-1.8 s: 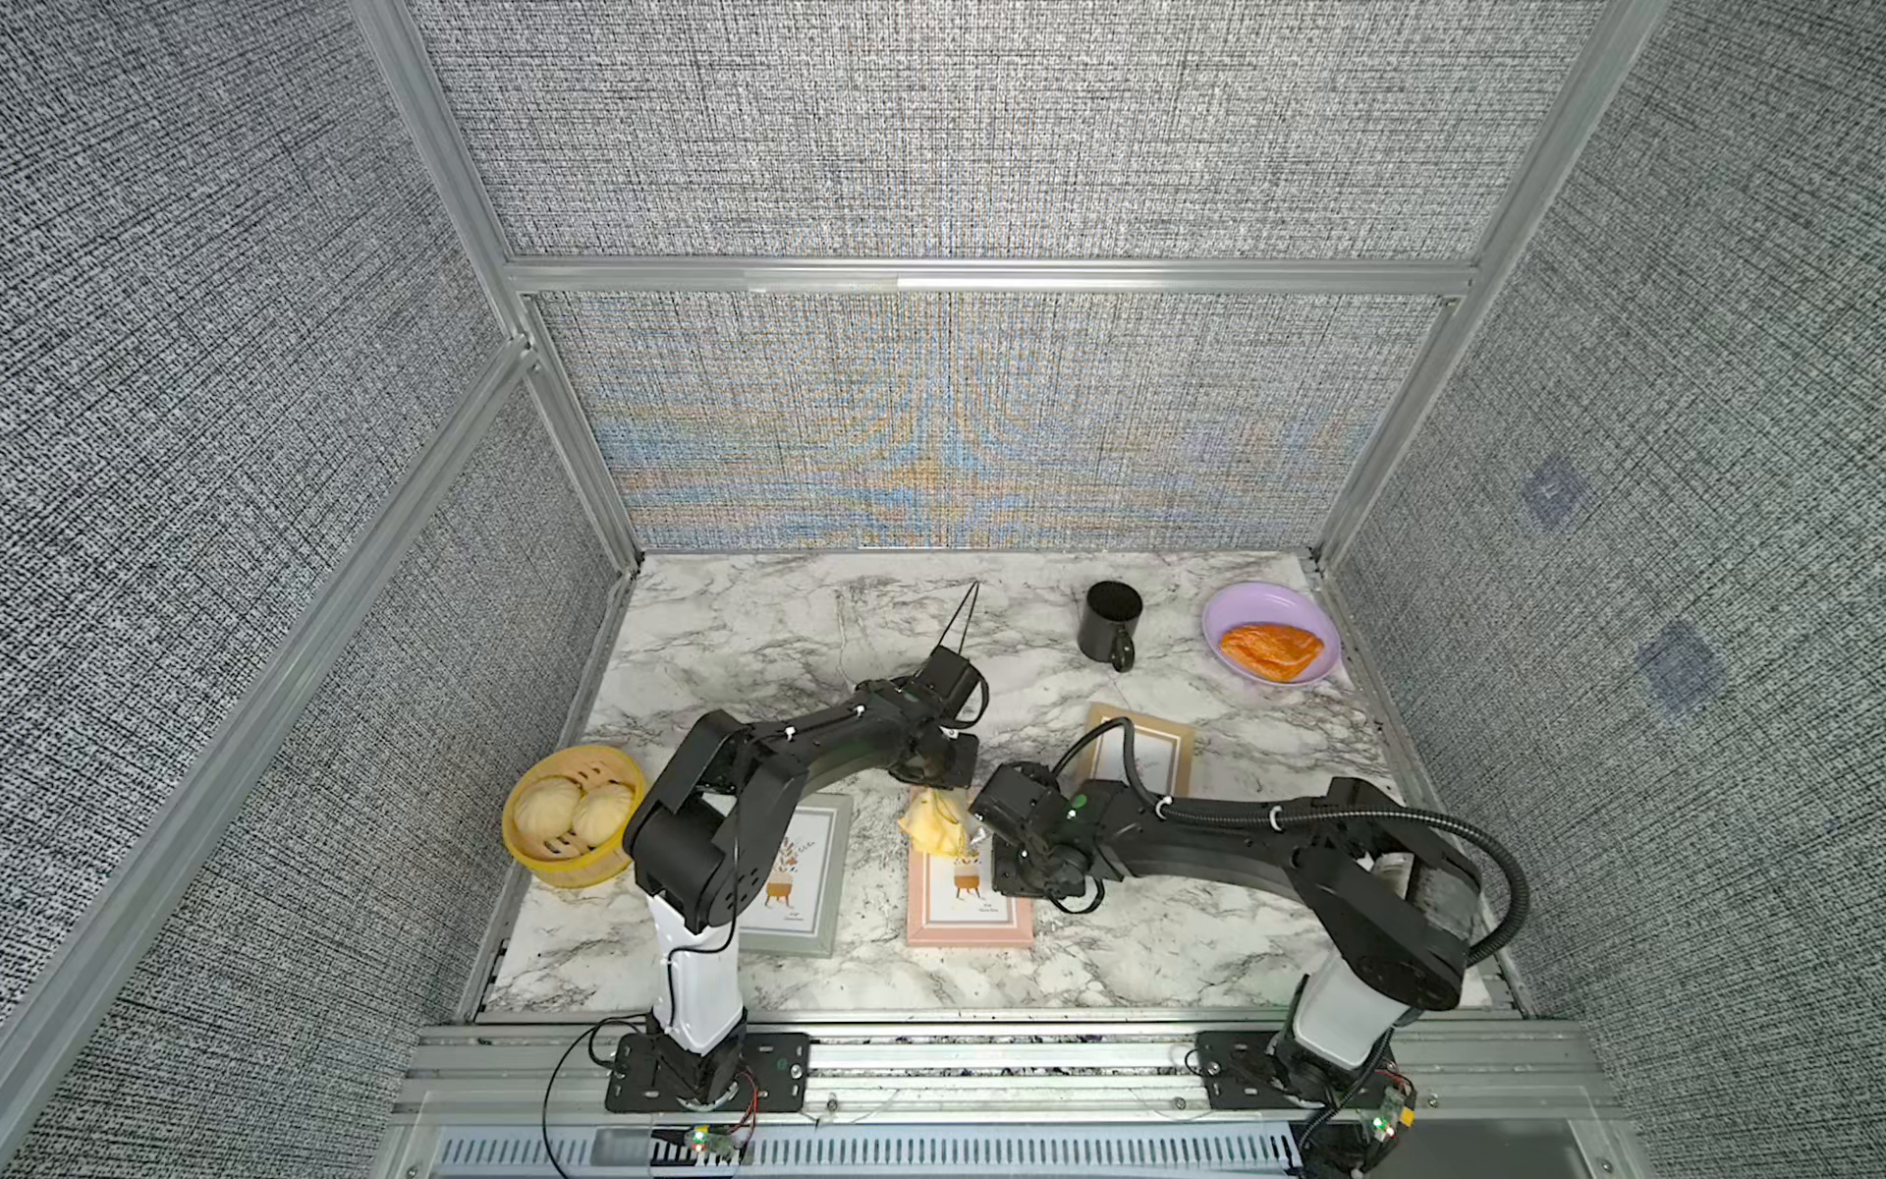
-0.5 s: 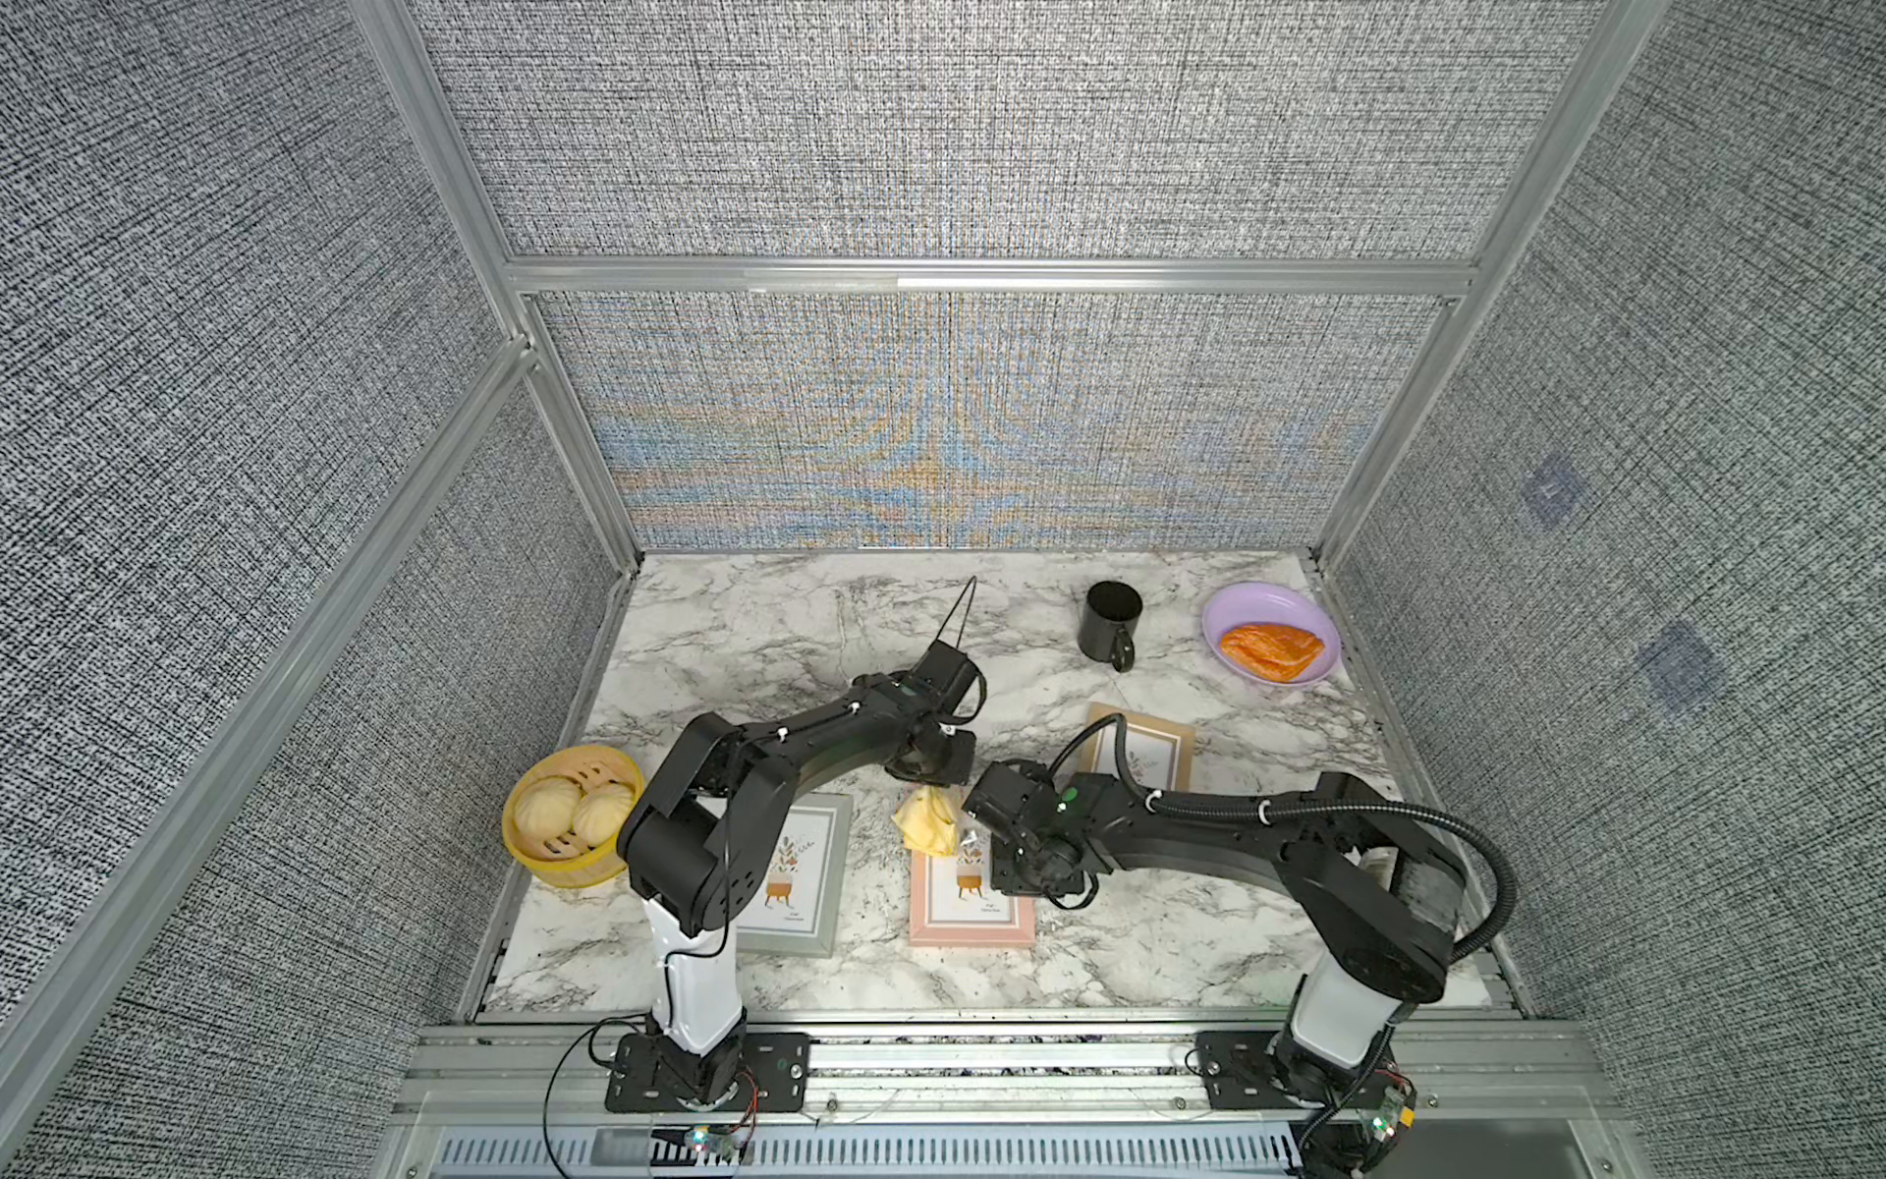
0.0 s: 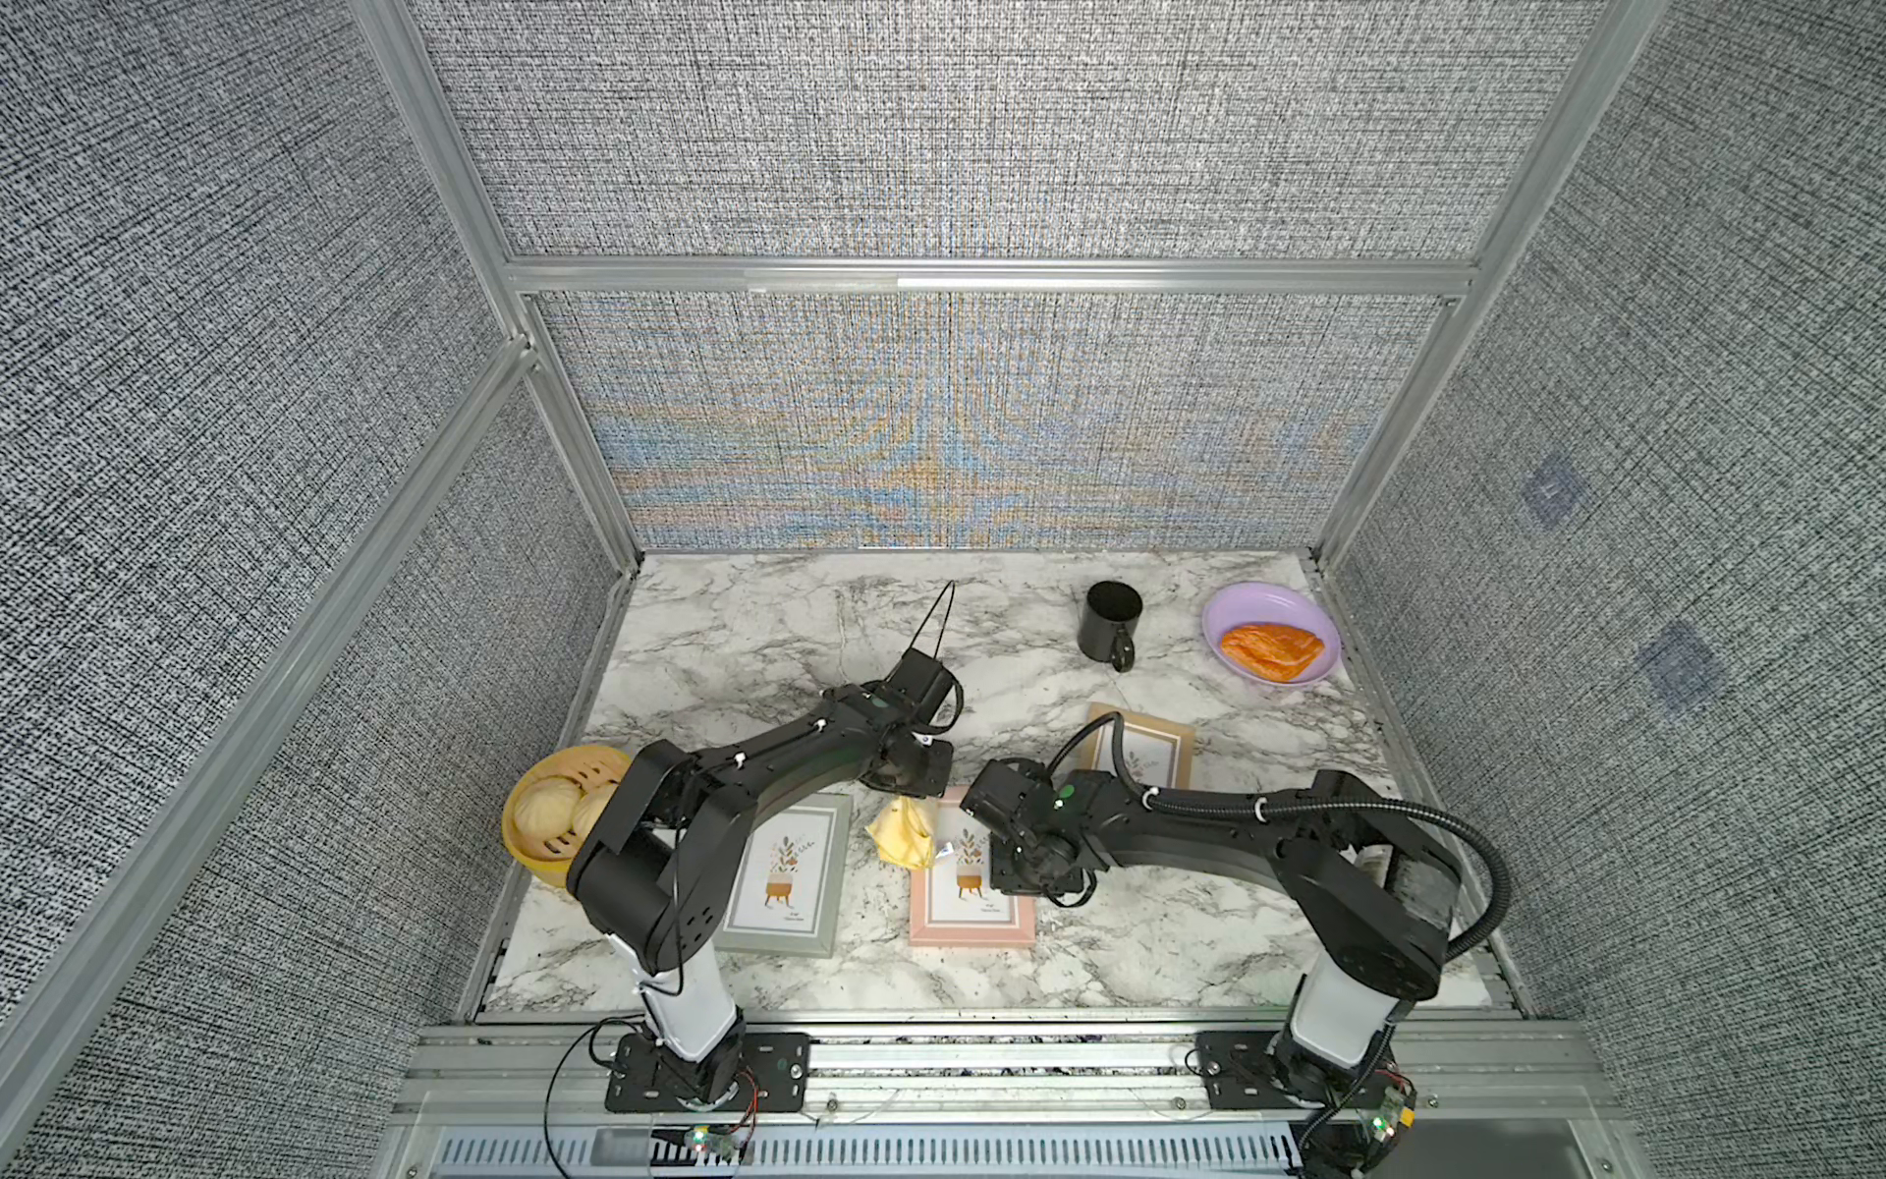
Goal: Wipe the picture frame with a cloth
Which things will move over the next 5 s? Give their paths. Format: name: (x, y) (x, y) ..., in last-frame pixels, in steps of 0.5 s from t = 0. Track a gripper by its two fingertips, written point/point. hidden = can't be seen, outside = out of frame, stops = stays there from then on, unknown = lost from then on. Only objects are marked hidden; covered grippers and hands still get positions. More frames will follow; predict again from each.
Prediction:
yellow cloth: (905, 834) (893, 908) (901, 903) (907, 859) (895, 893) (904, 905) (914, 905) (921, 867) (902, 958) (908, 914) (925, 843)
robot's left gripper: (924, 779)/(927, 780) (913, 850)/(916, 850) (916, 852)/(919, 852) (930, 785)/(933, 785) (900, 826)/(927, 828) (926, 846)/(929, 846) (920, 828)/(923, 828) (932, 800)/(935, 800) (912, 886)/(915, 886) (911, 839)/(915, 839) (933, 776)/(935, 776)

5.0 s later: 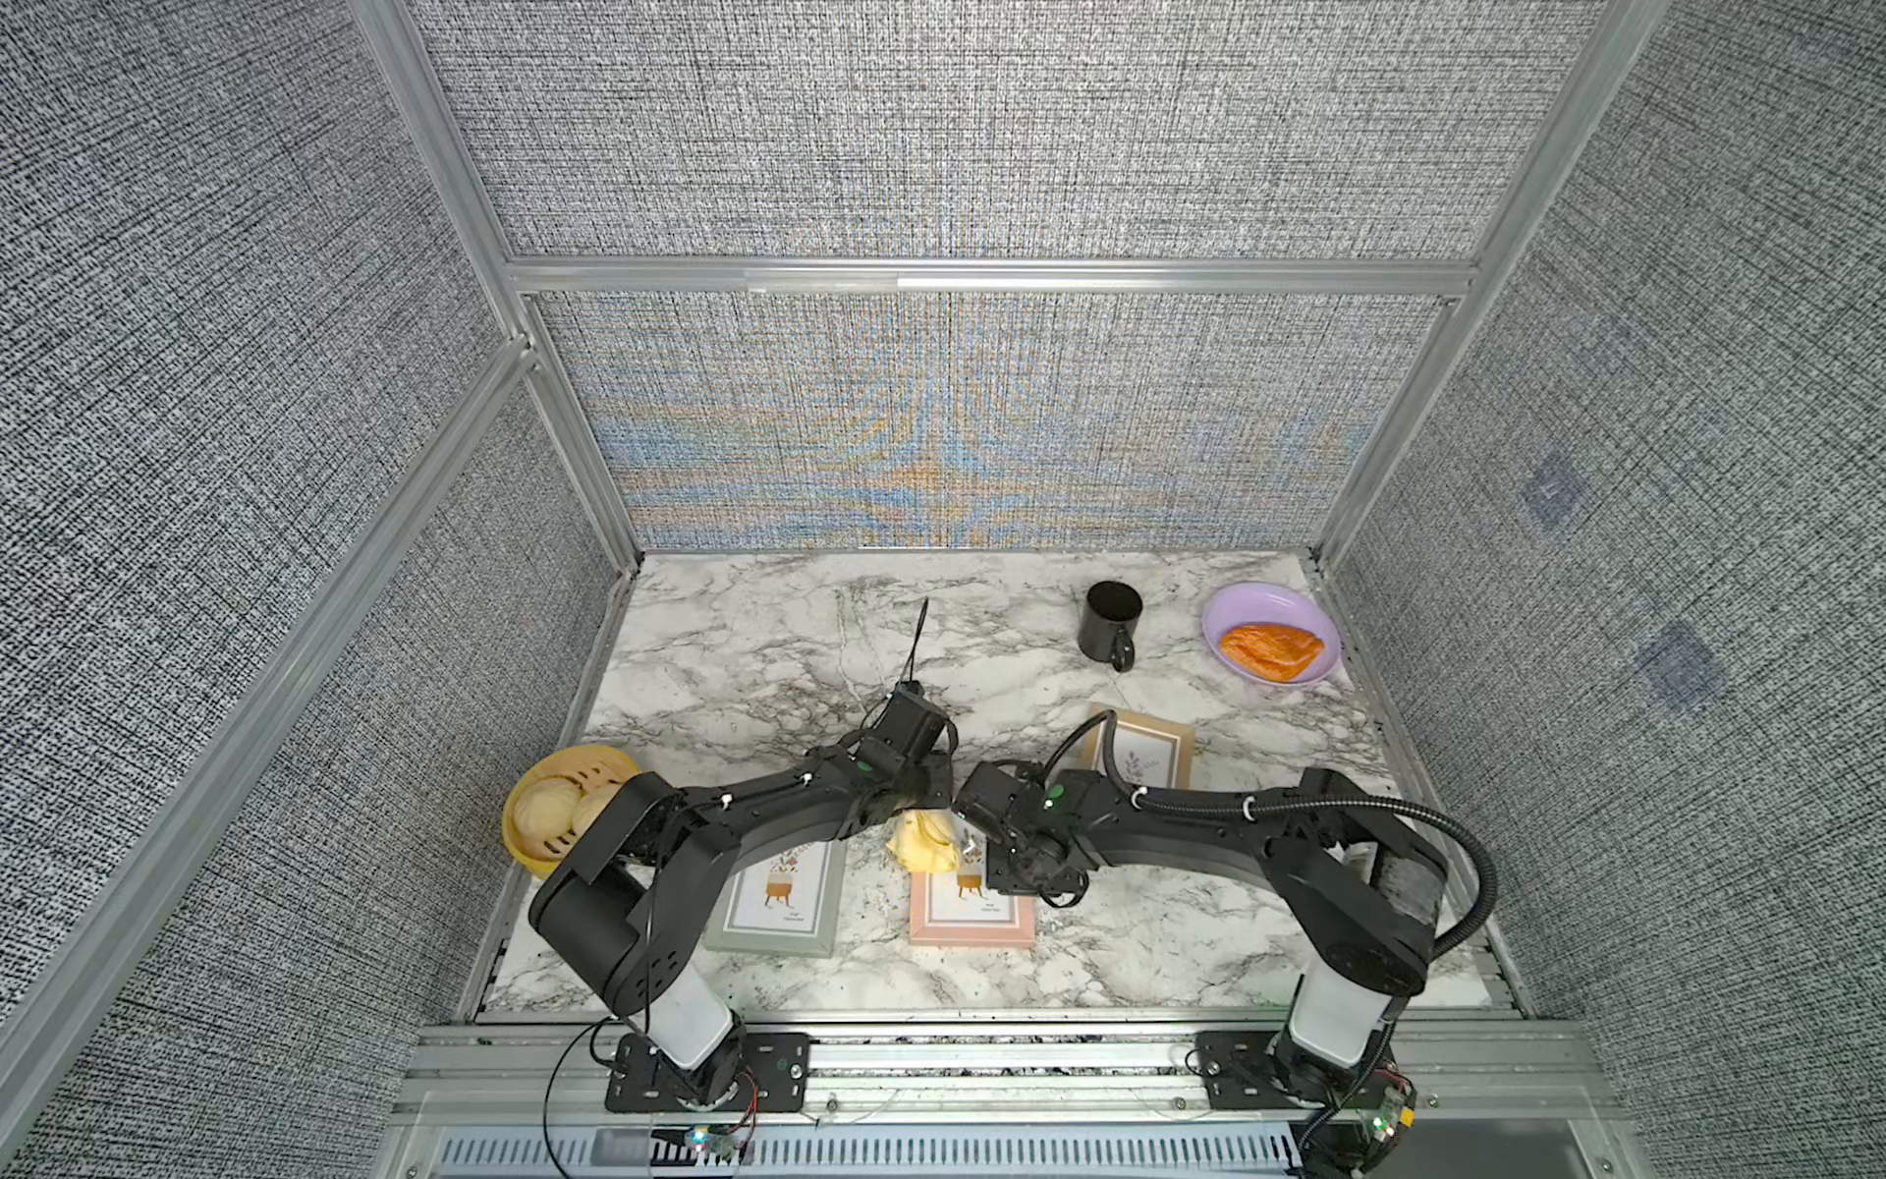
yellow cloth: (925, 843) (908, 952) (916, 908) (922, 878) (915, 926) (915, 918) (914, 918) (923, 944) (937, 978) (943, 985) (917, 982)
robot's left gripper: (933, 776)/(935, 776) (919, 878)/(922, 878) (918, 834)/(921, 834) (930, 810)/(933, 810) (921, 855)/(924, 855) (917, 845)/(919, 845) (918, 841)/(922, 841) (932, 869)/(935, 869) (976, 904)/(979, 904) (1002, 907)/(1006, 908) (916, 898)/(919, 897)
robot's right gripper: (1014, 883)/(1033, 884) (1014, 884)/(1033, 885) (1013, 884)/(1032, 885) (1014, 885)/(1033, 886) (1007, 878)/(1046, 880) (999, 817)/(1037, 818) (999, 816)/(1020, 816) stops

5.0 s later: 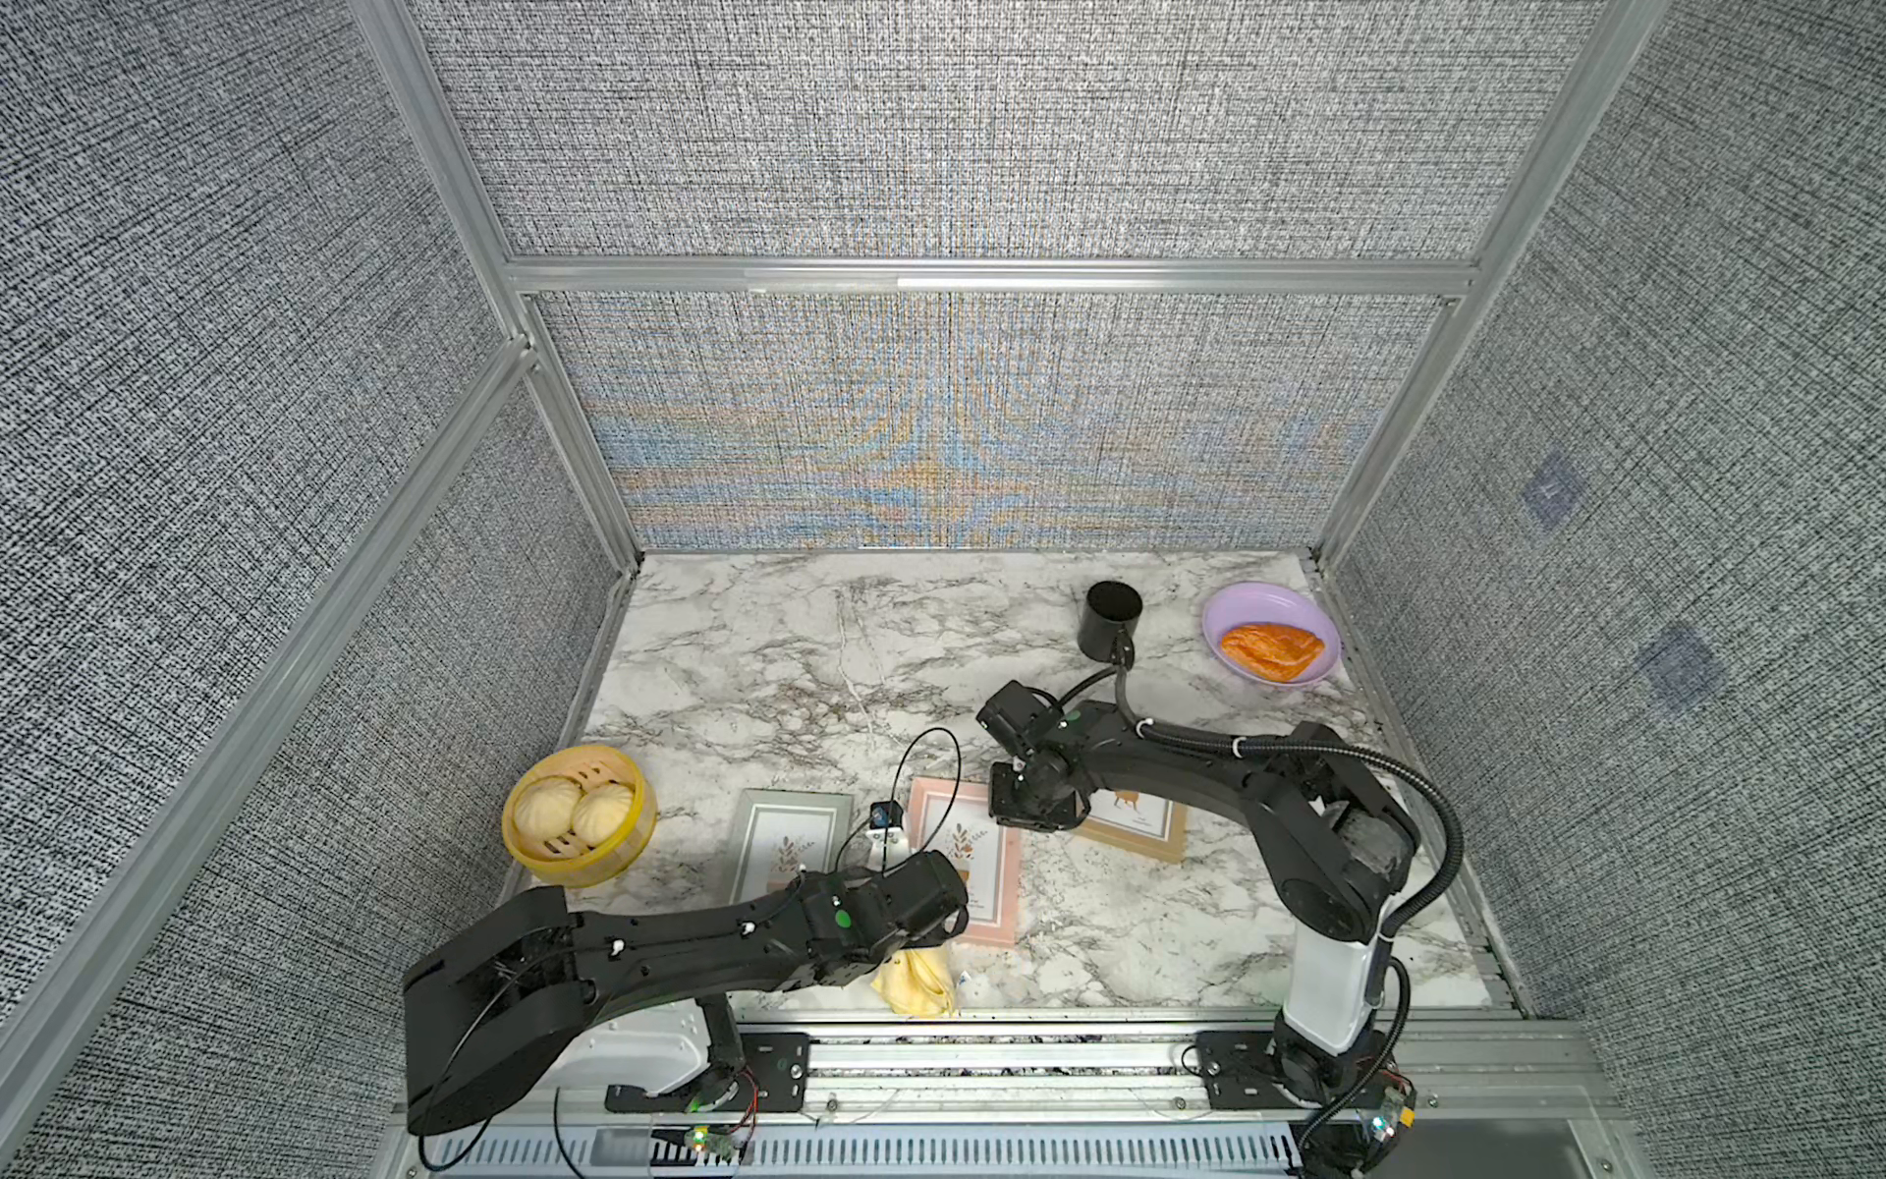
yellow cloth: (916, 982) (975, 984) (949, 990) (948, 988) (947, 986) (941, 979) (928, 966) (939, 967) (963, 970) (972, 951) (959, 924)
robot's left gripper: (916, 898)/(919, 897) (995, 908)/(998, 908) (961, 907)/(964, 907) (914, 898)/(917, 898) (996, 907)/(999, 908) (906, 897)/(909, 897) (915, 890)/(918, 890) (936, 890)/(939, 890) (984, 891)/(987, 891) (967, 880)/(970, 880) (974, 855)/(977, 855)

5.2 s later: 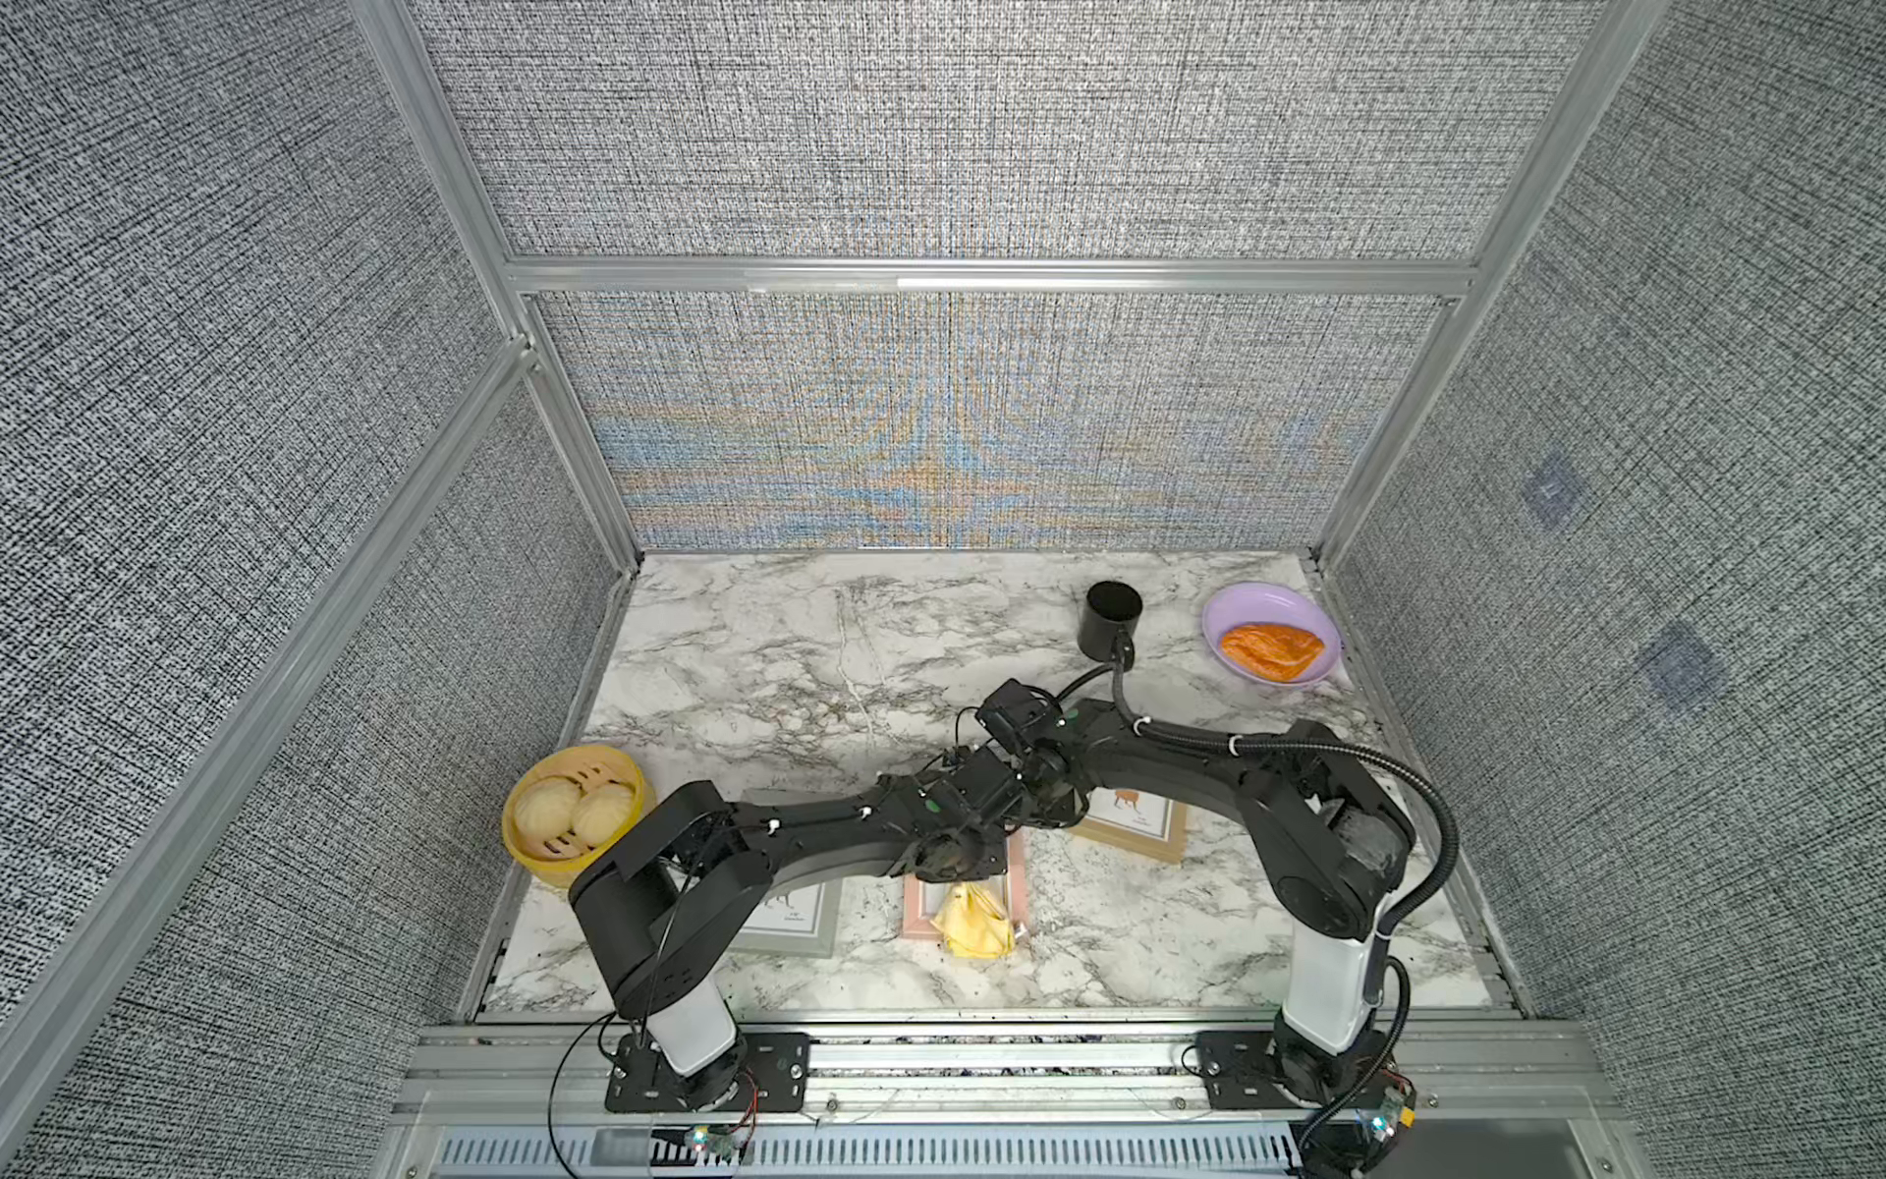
yellow cloth: (975, 923) (955, 899) (961, 890) (969, 882) (946, 880) (953, 903) (940, 924) (938, 936) (925, 936) (912, 923) (927, 882)
robot's left gripper: (979, 856)/(982, 856) (956, 837)/(959, 836) (964, 831)/(967, 830) (978, 824)/(981, 823) (929, 818)/(932, 817) (971, 853)/(974, 853) (937, 869)/(941, 868) (945, 878)/(949, 878) (965, 885)/(968, 884) (917, 877)/(920, 877) (921, 825)/(924, 825)

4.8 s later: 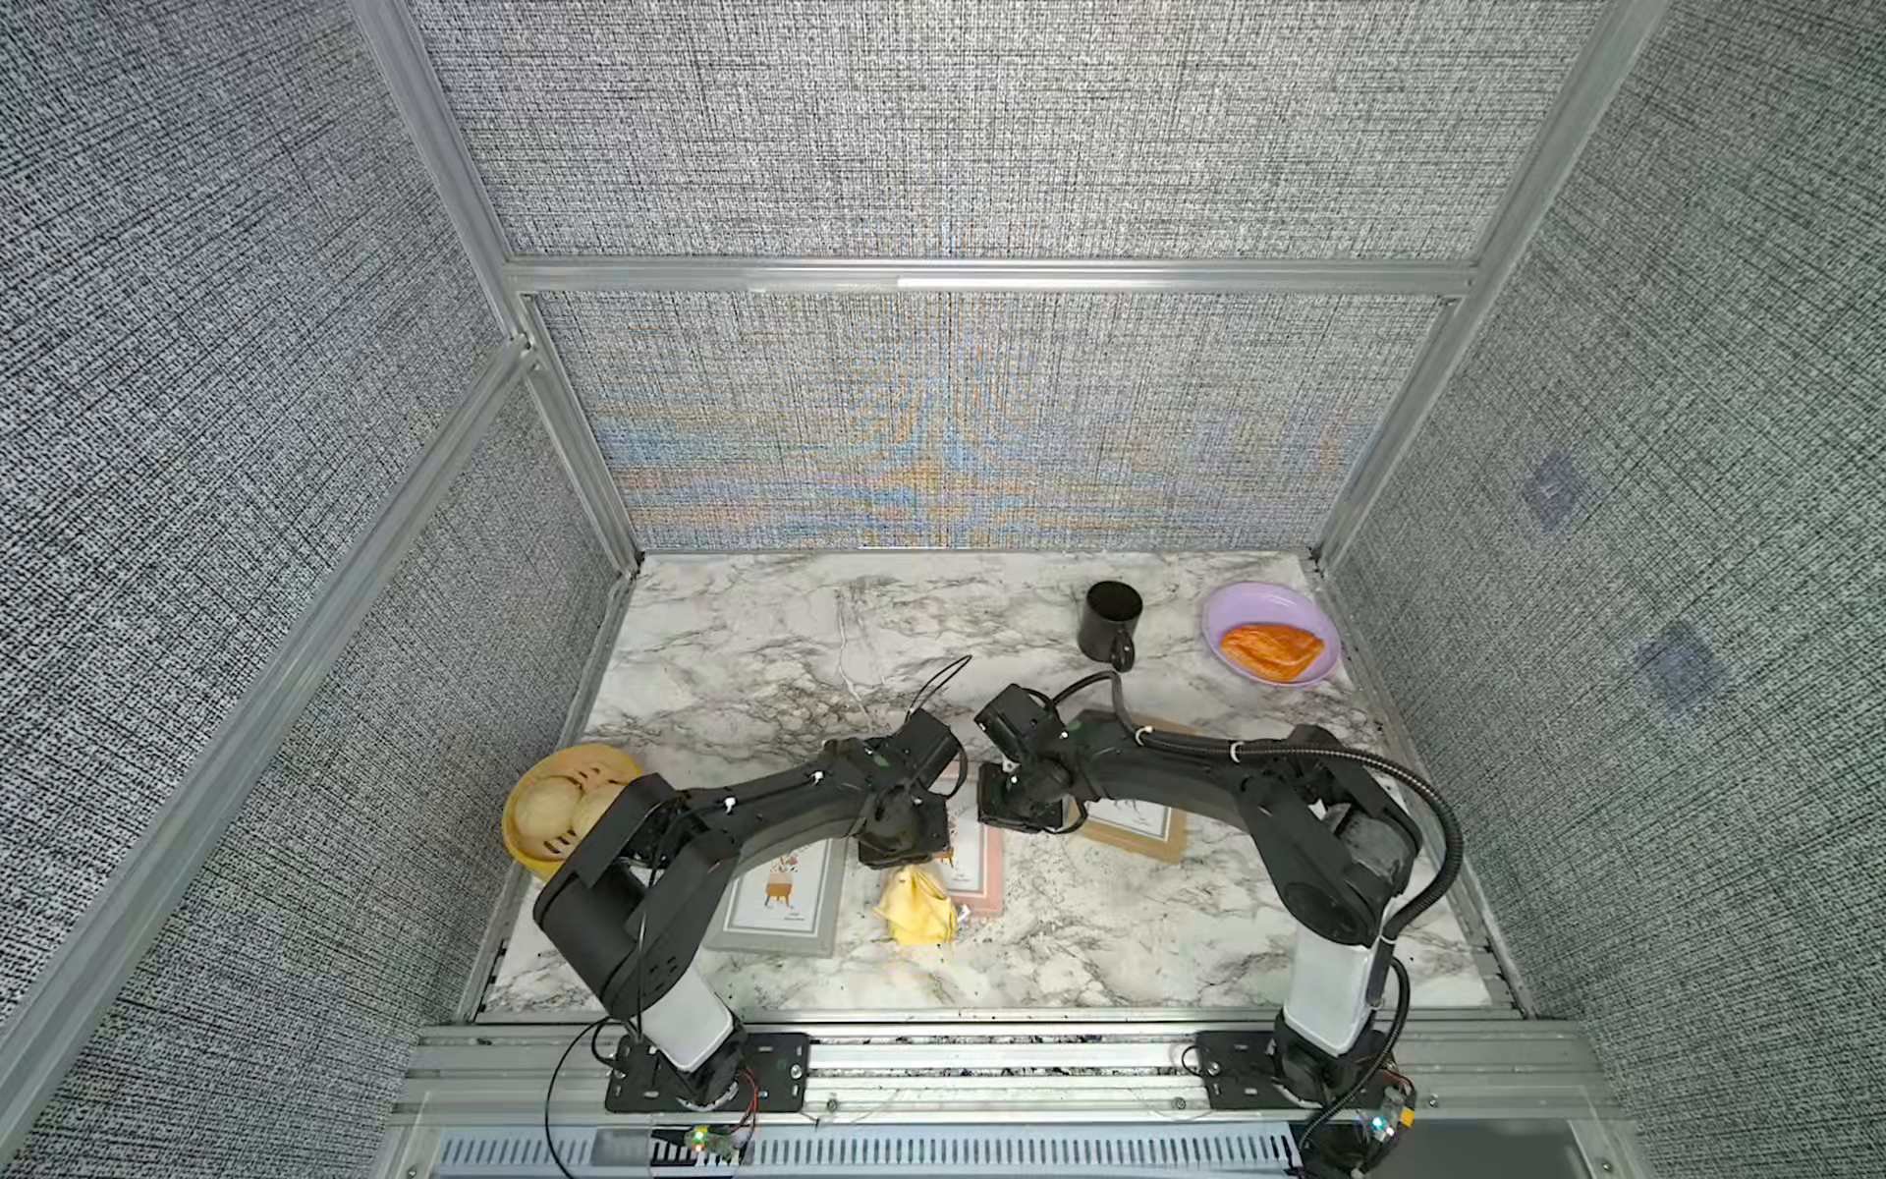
yellow cloth: (919, 905) (937, 849) (946, 858) (948, 855) (942, 839) (943, 826) (981, 787) (987, 772) (925, 763) (933, 775) (944, 780)
robot's left gripper: (920, 850)/(923, 849) (936, 795)/(940, 795) (950, 825)/(952, 825) (957, 784)/(970, 780) (967, 765)/(978, 759) (970, 761)/(980, 755) (891, 741)/(925, 716) (869, 808)/(902, 795) (879, 840)/(905, 833) (887, 843)/(901, 839) (882, 849)/(896, 846)
robot's right gripper: (981, 818)/(997, 821) (981, 817)/(996, 820) (968, 808)/(1003, 814) (966, 788)/(1013, 798) (948, 797)/(989, 808) (939, 797)/(947, 801) (978, 792)/(980, 793) (987, 772)/(990, 773) (928, 755)/(931, 755) (945, 772)/(948, 772) (931, 773)/(934, 773)

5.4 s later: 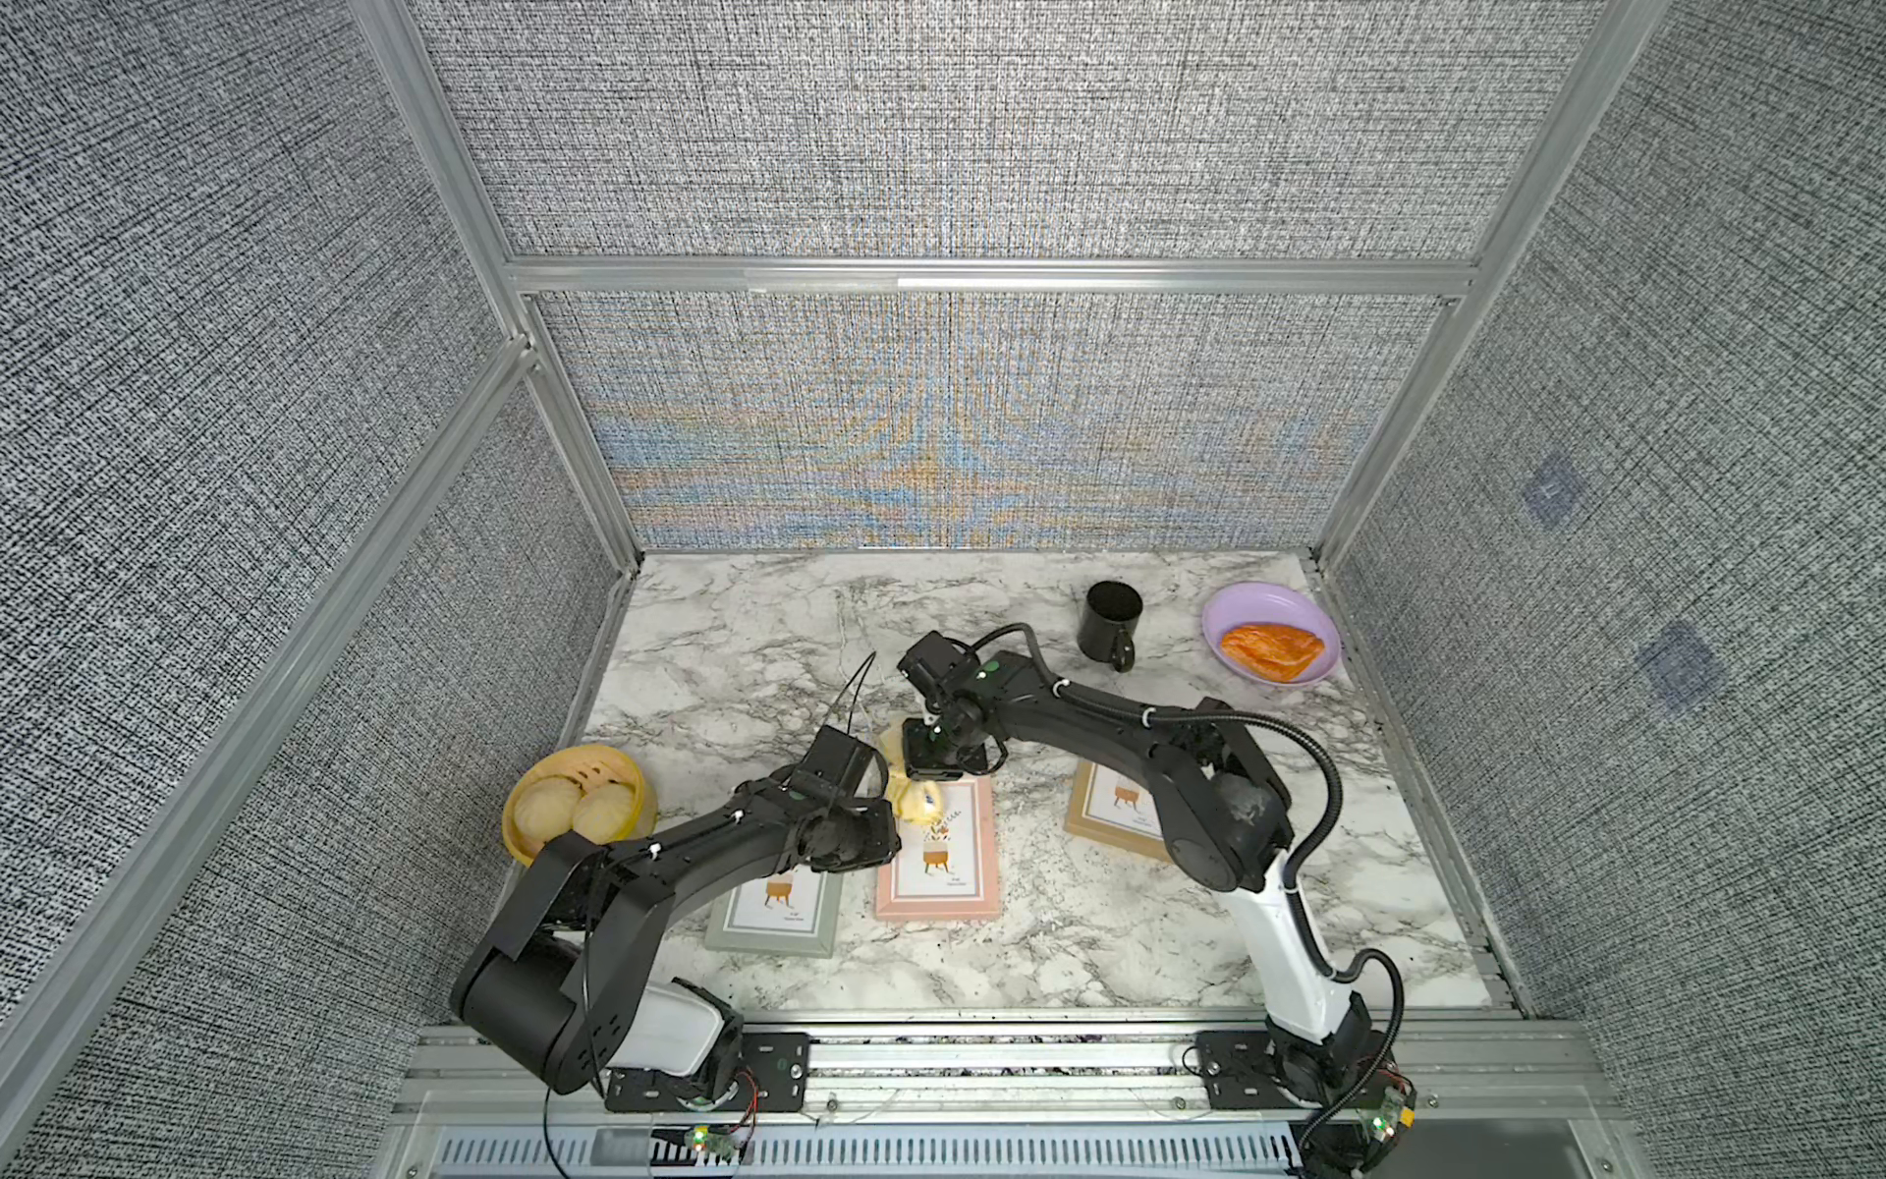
yellow cloth: (914, 778) (931, 787) (918, 785) (932, 786) (919, 792) (961, 849) (966, 832) (961, 794) (963, 880) (958, 790) (958, 881)
robot's right gripper: (918, 771)/(921, 771) (937, 778)/(940, 778) (948, 777)/(951, 777) (920, 776)/(923, 776) (951, 777)/(954, 777) (971, 841)/(974, 841) (978, 862)/(981, 861) (972, 792)/(975, 791) (977, 880)/(980, 879) (972, 784)/(974, 784) (974, 877)/(977, 877)

